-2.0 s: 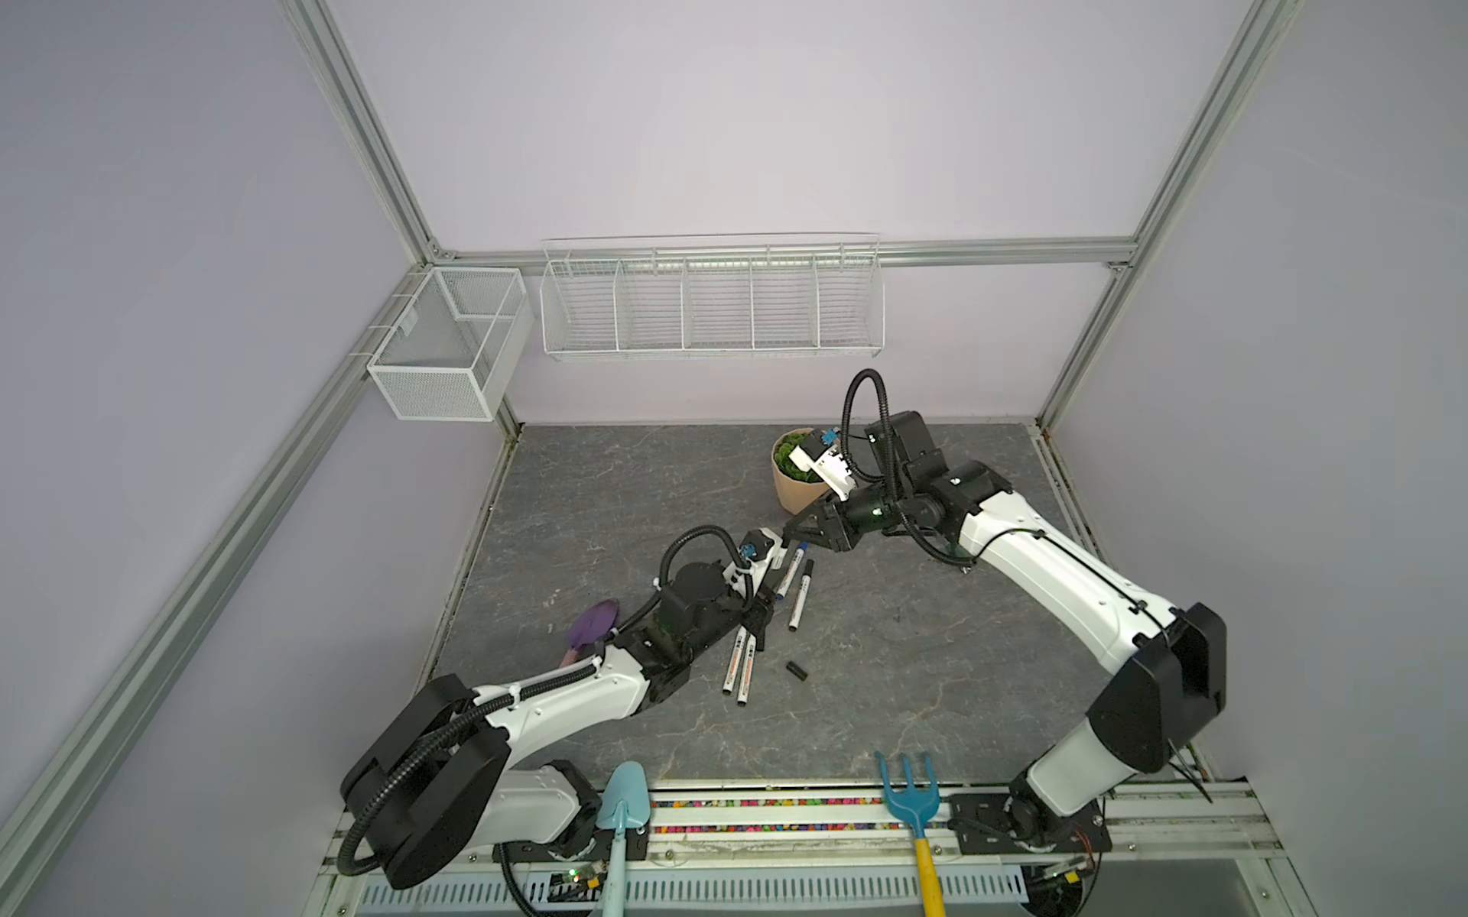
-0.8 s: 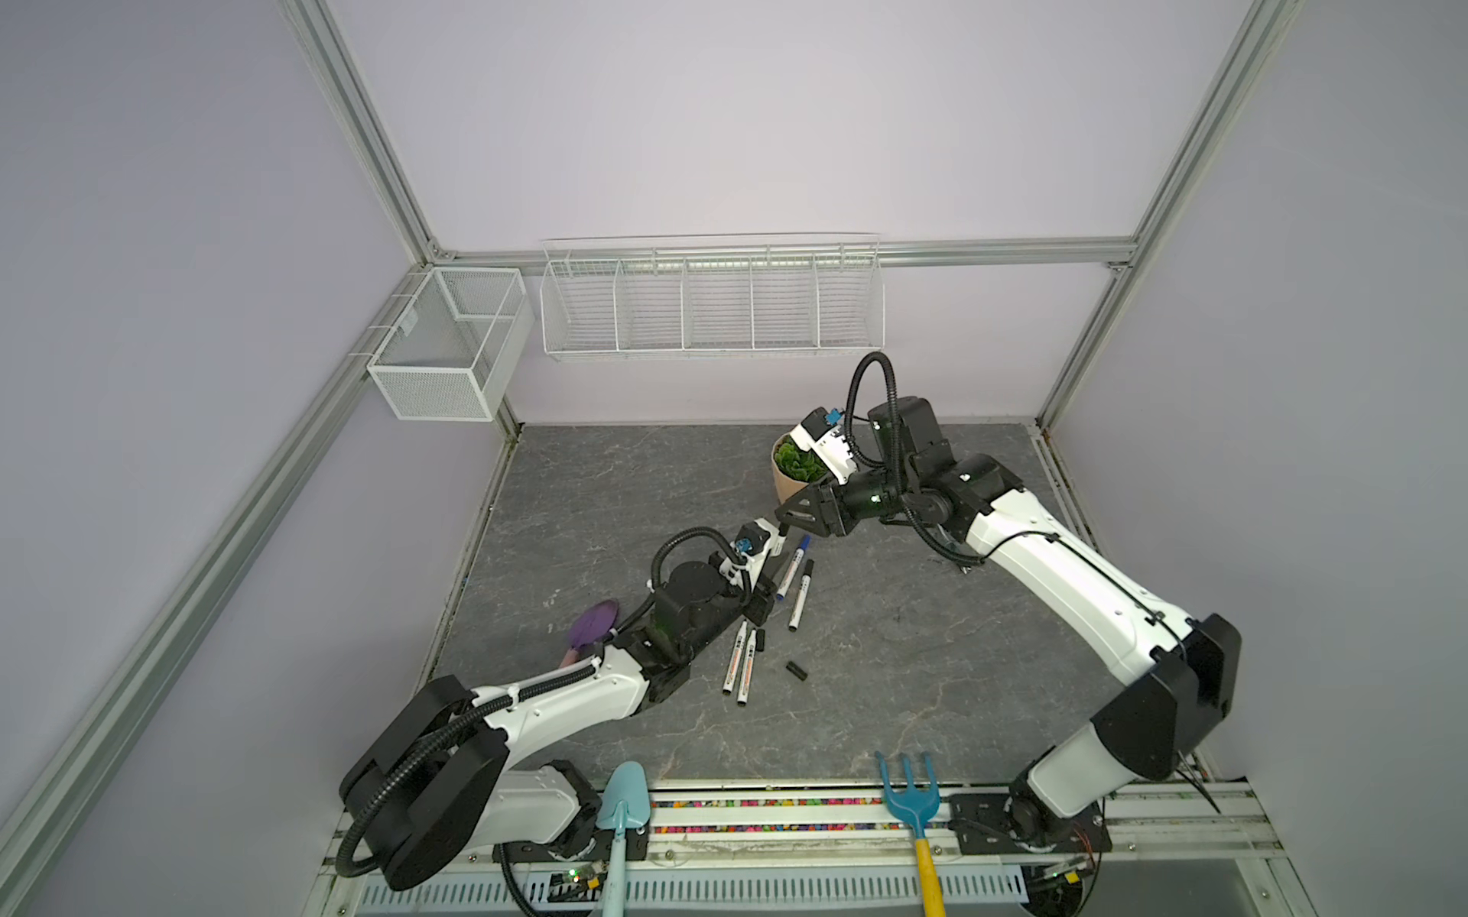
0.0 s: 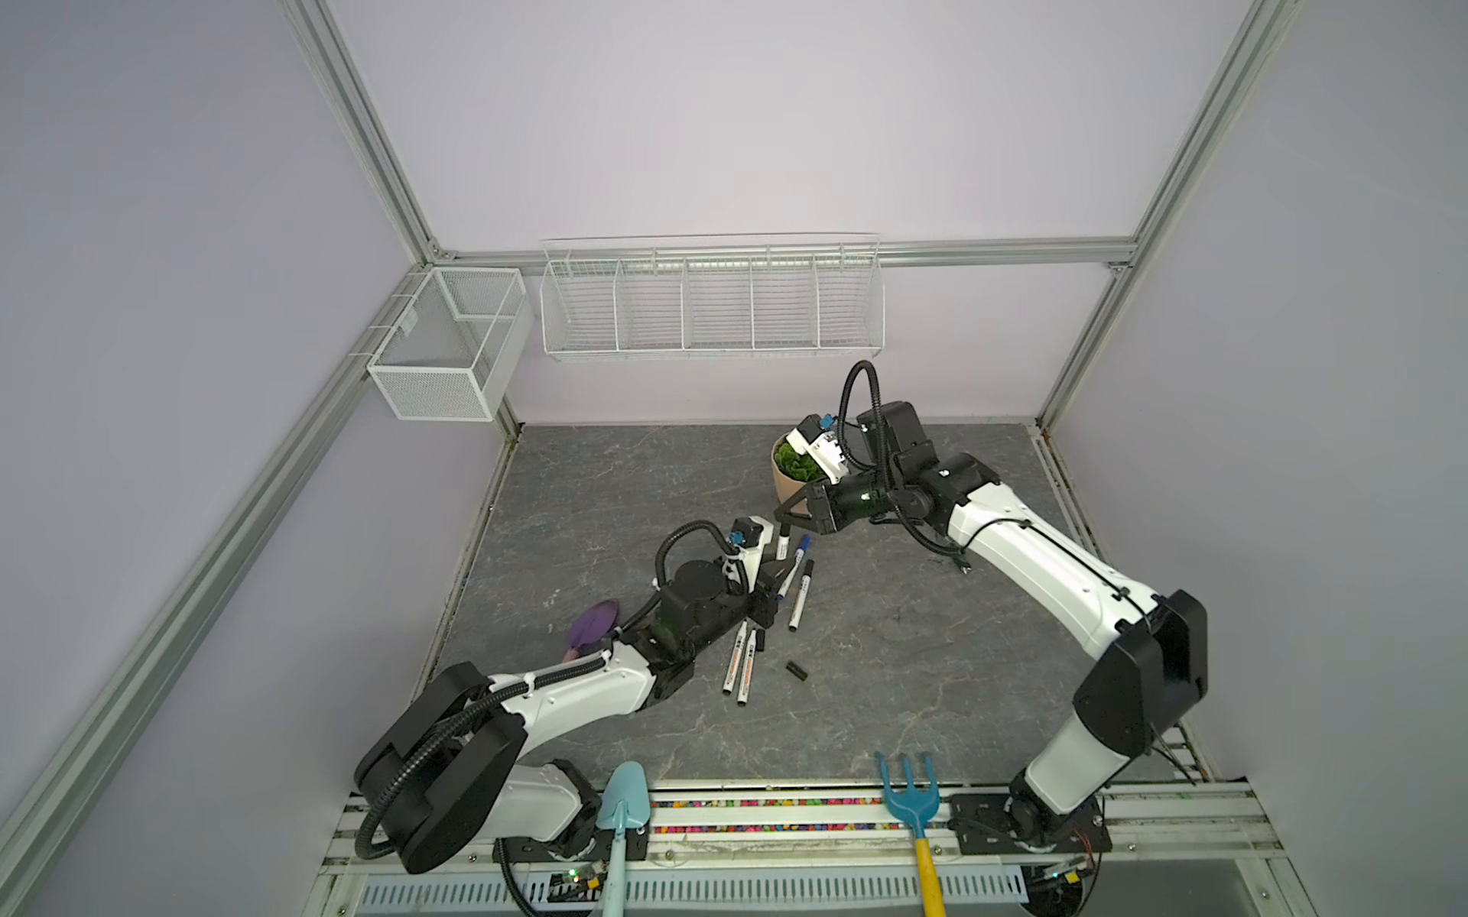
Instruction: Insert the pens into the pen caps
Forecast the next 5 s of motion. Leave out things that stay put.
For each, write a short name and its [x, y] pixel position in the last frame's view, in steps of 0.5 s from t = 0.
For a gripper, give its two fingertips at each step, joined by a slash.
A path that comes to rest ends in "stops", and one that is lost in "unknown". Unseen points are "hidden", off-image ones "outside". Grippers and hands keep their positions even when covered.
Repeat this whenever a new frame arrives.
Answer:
white marker pen: [775, 564] [775, 564] [787, 557] [789, 550] [787, 544] [789, 536] [784, 537] [775, 536] [780, 543] [787, 555] [769, 552]
black pen cap: [784, 525] [782, 527] [798, 518] [798, 513] [795, 506] [801, 497] [793, 498] [783, 497] [792, 505] [796, 517] [774, 514]
left gripper: [768, 571]/[782, 573] [768, 569]/[782, 571] [780, 559]/[794, 564] [782, 552]/[796, 557] [780, 547]/[794, 551] [782, 538]/[795, 543] [777, 538]/[791, 543] [768, 536]/[782, 541] [773, 542]/[787, 548] [780, 557]/[794, 561] [764, 552]/[778, 554]
right gripper: [780, 511]/[784, 520] [775, 514]/[782, 523] [794, 504]/[798, 514] [794, 503]/[800, 512] [790, 497]/[797, 506] [796, 488]/[803, 497] [789, 489]/[795, 498] [778, 488]/[785, 497] [788, 495]/[794, 504] [808, 518]/[813, 529] [835, 511]/[839, 521]

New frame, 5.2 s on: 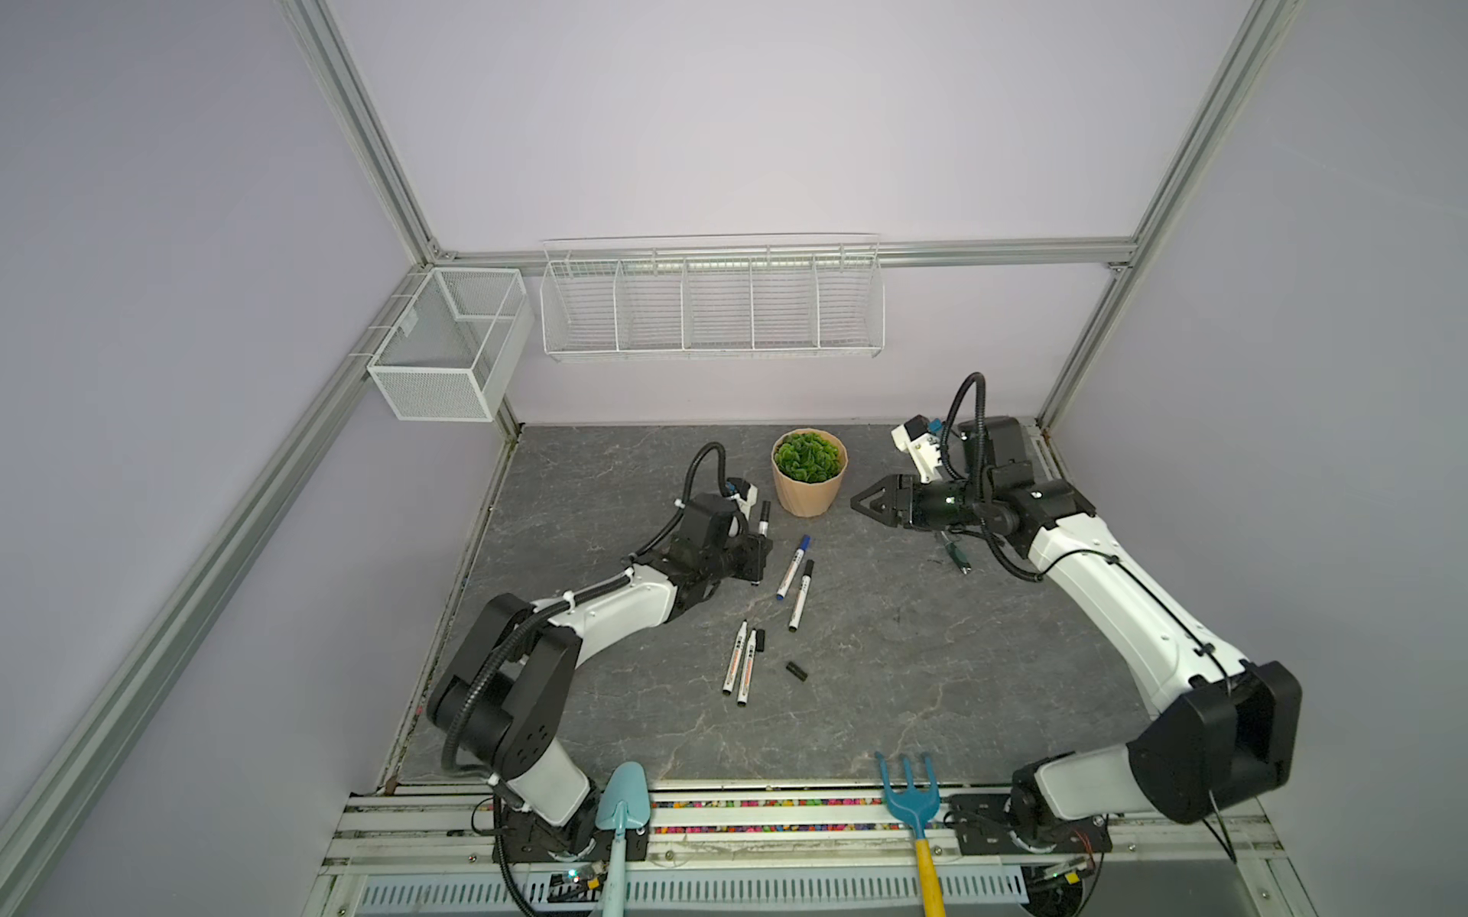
white marker pen: [759, 548] [767, 563] [778, 571] [784, 569] [789, 578] [792, 576] [798, 576] [802, 576] [789, 580] [796, 576] [807, 578]
black pen cap: [764, 511] [777, 529] [789, 536] [796, 534] [803, 548] [810, 551] stops
left gripper: [755, 546]/[768, 548] [763, 559]/[777, 561] [773, 564]/[787, 569] [778, 564]/[791, 569] [784, 571]/[798, 575] stops
right gripper: [851, 500]/[853, 509] [851, 506]/[853, 515] [851, 514]/[853, 523] [823, 539]/[826, 548] [801, 543]/[807, 552] [806, 546]/[815, 555] [813, 550]/[823, 559] [817, 551]/[826, 560] [800, 541]/[807, 550] [803, 541]/[812, 550] [810, 546]/[819, 554]

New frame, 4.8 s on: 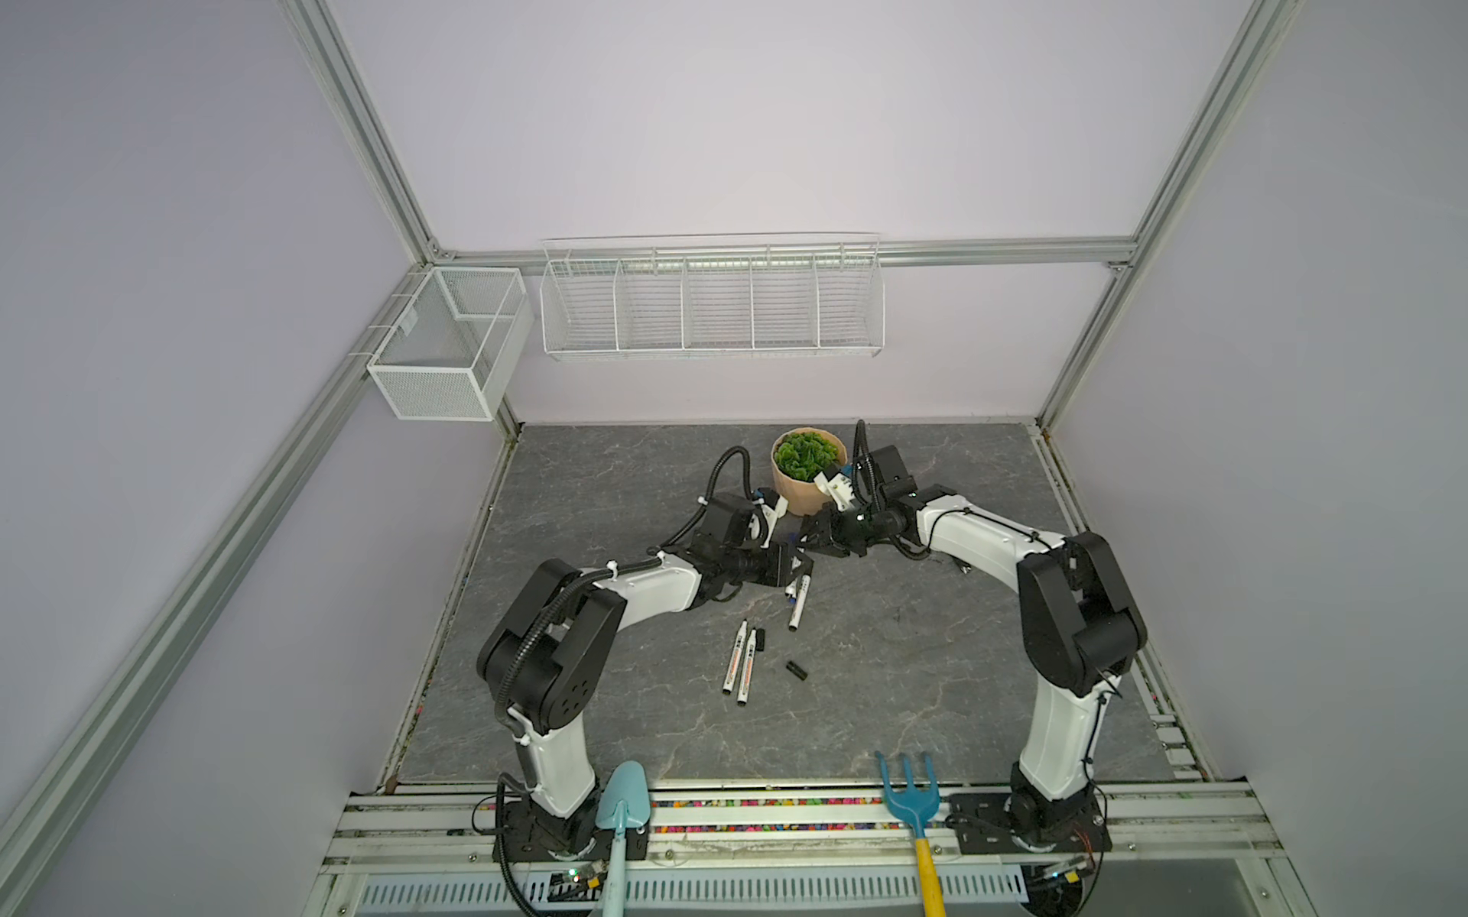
white marker pen: [736, 658] [736, 658] [736, 658] [736, 658] [736, 657] [737, 652] [752, 611] [771, 569] [778, 560] [778, 556] [748, 546]
left gripper: [794, 562]/[805, 573] [777, 582]/[781, 597] [746, 630]/[750, 642] [731, 652]/[742, 657] [728, 658]/[742, 660] [731, 655]/[744, 657] [745, 617]/[758, 619] [764, 577]/[775, 579] [771, 566]/[783, 568] [771, 561]/[784, 563] [747, 558]/[761, 558]
right gripper: [805, 541]/[814, 550] [817, 553]/[826, 560] [816, 562]/[825, 569] [808, 558]/[817, 567] [815, 552]/[821, 561] [825, 549]/[829, 558] [805, 542]/[810, 551] [781, 534]/[785, 543] [775, 530]/[780, 540] [775, 532]/[780, 541] [773, 558]/[780, 567]

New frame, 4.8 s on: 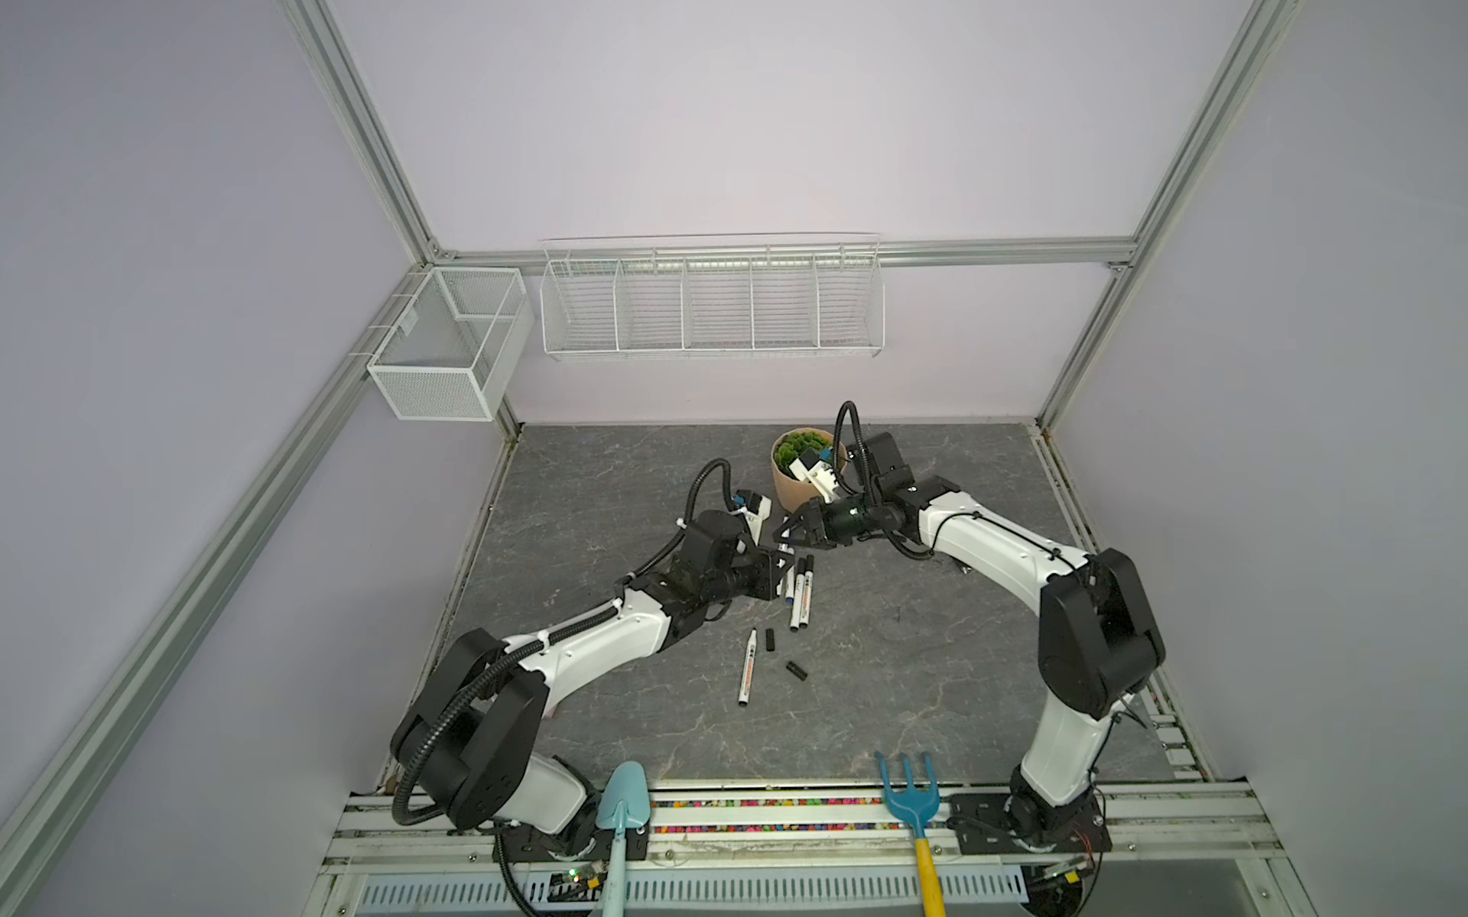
white marker pen: [778, 555] [704, 532] [681, 546] [671, 551] [674, 556] [712, 563] [764, 571] stops
black pen cap: [771, 640] [771, 640] [771, 640] [768, 640] [768, 627] [769, 566] [771, 509] stops
left gripper: [771, 559]/[784, 562] [711, 555]/[725, 552] [690, 569]/[704, 566] [678, 574]/[692, 572] [679, 577]/[693, 575] [707, 575]/[721, 576] [757, 575]/[771, 578] stops
right gripper: [775, 532]/[780, 541] [771, 598]/[780, 605] [764, 642]/[778, 644] [762, 641]/[775, 643] [762, 625]/[775, 628] [765, 564]/[775, 569] [768, 504]/[775, 511] stops

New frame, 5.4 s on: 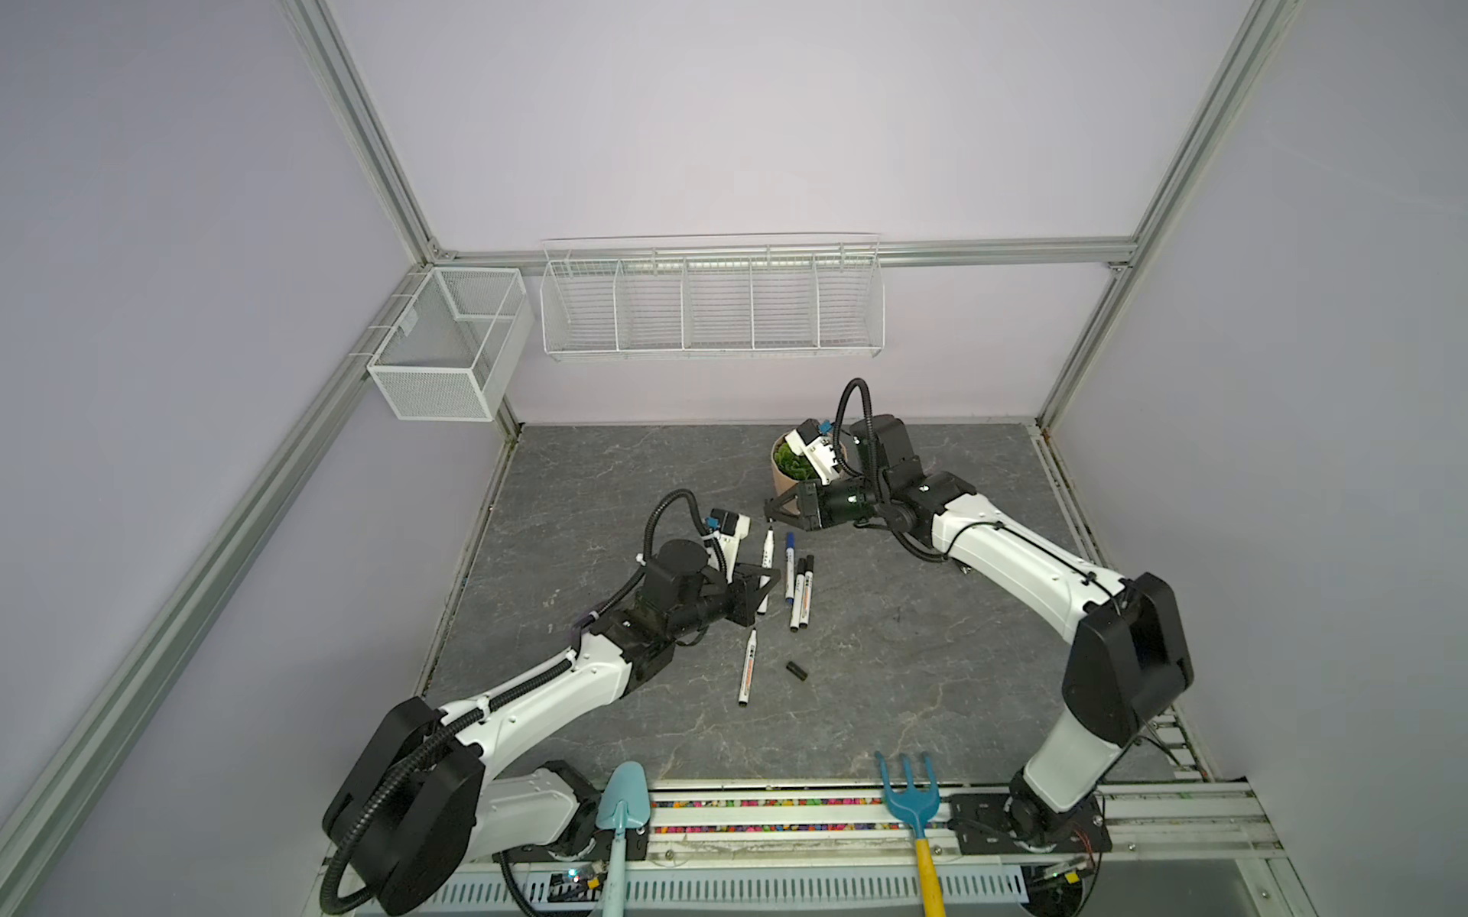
white marker pen: [766, 571] [768, 573] [770, 575] [771, 575] [772, 572] [774, 567] [777, 561] [784, 545] stops
left gripper: [759, 575]/[773, 578] [761, 579]/[775, 582] [763, 582]/[777, 584] [764, 582]/[778, 585] [765, 578]/[779, 580] [767, 573]/[781, 575] [770, 565]/[784, 568] [777, 550]/[791, 552] stops

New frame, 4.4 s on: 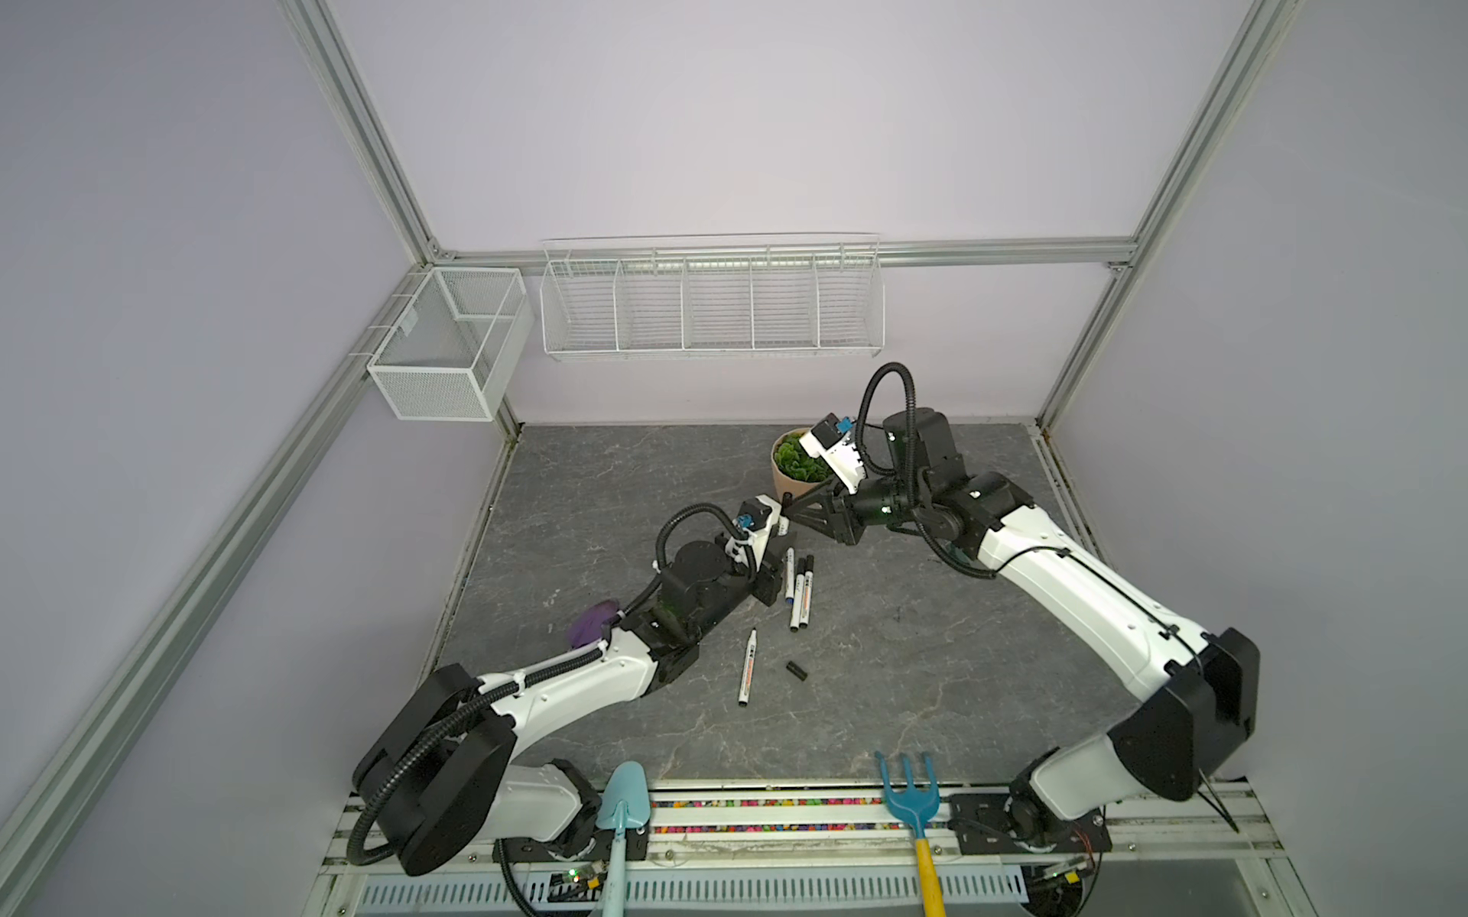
black pen cap: [784, 507] [791, 504] [796, 503] [795, 505] [794, 508] [795, 500] [797, 493] [799, 486] [797, 486] [781, 509] [765, 532]
left gripper: [766, 555]/[780, 557] [775, 554]/[789, 557] [782, 553]/[796, 557] [783, 554]/[797, 557] [784, 555]/[798, 557] [783, 546]/[796, 550] [783, 536]/[797, 541] [784, 527]/[797, 532] [782, 525]/[795, 530] [768, 549]/[782, 552] [755, 573]/[769, 575]
right gripper: [782, 502]/[787, 511] [787, 493]/[793, 502] [791, 487]/[798, 496] [790, 492]/[797, 501] [789, 497]/[796, 506] [791, 492]/[800, 501] [793, 486]/[801, 496] [795, 481]/[802, 490] [800, 476]/[806, 485] [818, 472]/[823, 481] [836, 468]/[841, 478]

